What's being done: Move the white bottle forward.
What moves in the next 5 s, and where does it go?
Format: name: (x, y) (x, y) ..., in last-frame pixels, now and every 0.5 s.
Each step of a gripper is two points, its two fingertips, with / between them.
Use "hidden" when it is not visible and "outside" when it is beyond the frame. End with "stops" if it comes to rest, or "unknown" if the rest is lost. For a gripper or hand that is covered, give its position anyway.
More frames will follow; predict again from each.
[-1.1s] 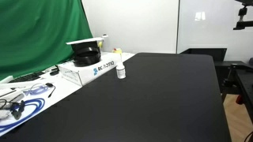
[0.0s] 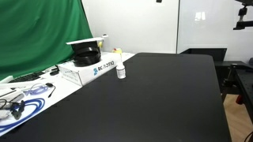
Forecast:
gripper: (157, 3)/outside (133, 18)/(127, 17) (123, 23)/(117, 24) (122, 25)/(115, 26) (122, 24)/(115, 26) (122, 25)/(115, 26) (121, 31)/(116, 33) (121, 38)/(115, 41) (120, 43)/(115, 46) (119, 49)/(114, 53) (121, 55)/(116, 59)

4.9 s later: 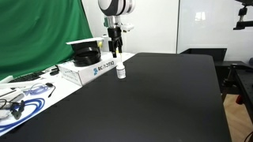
white bottle: (121, 70) (121, 70) (121, 70) (121, 70) (122, 69) (126, 64) (129, 59) (139, 57) (162, 61) (176, 64) (181, 68)
gripper: (120, 54)/(115, 58) (122, 58)/(117, 63) (121, 59)/(117, 64) (122, 61)/(118, 66) (121, 64)/(119, 67) (122, 59)/(120, 61) (124, 51)/(121, 53) (139, 50)/(136, 52) (161, 51)/(160, 53) (177, 58)/(177, 60) (181, 60)/(180, 63)

